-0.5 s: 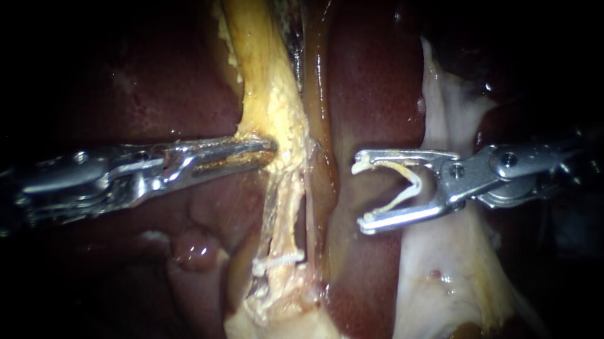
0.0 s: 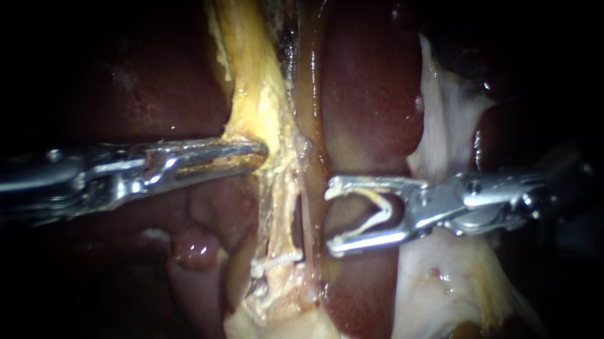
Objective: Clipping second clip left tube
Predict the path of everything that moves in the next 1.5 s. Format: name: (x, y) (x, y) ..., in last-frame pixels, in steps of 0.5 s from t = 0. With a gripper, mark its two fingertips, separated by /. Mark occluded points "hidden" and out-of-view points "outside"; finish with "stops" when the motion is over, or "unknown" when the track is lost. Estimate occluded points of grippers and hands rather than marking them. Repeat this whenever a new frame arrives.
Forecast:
white surgical clip: (364, 213) (318, 236) (281, 260) (254, 269)
pale yellow tissue tube: (277, 209) (264, 209) (261, 209) (257, 209)
left gripper: (266, 148)/(263, 158) (241, 146)/(238, 157) stops
right gripper: (328, 183)/(331, 250) (290, 211)/(288, 268) (263, 234)/(247, 291) (231, 258)/(226, 279)

